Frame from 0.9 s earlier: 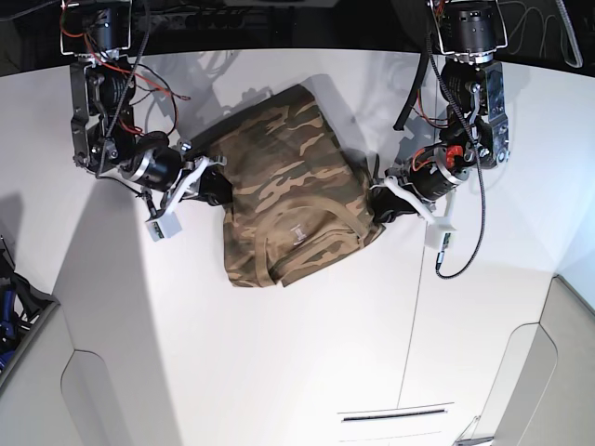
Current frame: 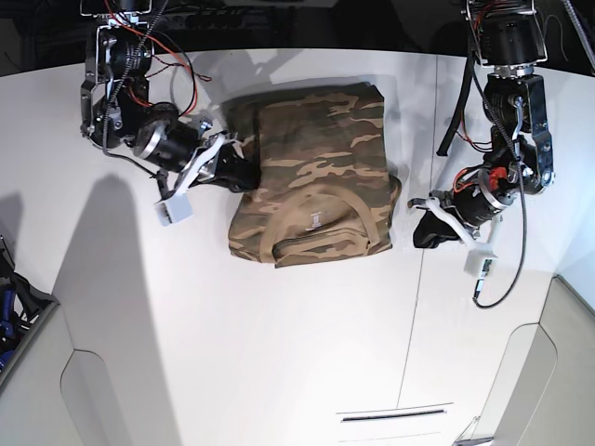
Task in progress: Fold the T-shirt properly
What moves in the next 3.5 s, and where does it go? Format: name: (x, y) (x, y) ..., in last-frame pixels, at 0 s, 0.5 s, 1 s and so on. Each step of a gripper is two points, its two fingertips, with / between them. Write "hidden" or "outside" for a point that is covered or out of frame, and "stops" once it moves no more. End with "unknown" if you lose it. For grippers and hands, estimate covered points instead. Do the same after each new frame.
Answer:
robot's left gripper: (414, 246)/(410, 245) (380, 237)/(376, 236) (370, 219)/(367, 218) (382, 231)/(378, 230) (443, 174)/(439, 172) (471, 80)/(467, 78) outside outside
robot's right gripper: (252, 186)/(251, 186) (225, 240)/(225, 240) (282, 223)/(282, 223) (280, 247)/(280, 247) (211, 196)/(210, 196) (141, 96)/(141, 96) (139, 1)/(139, 1) outside

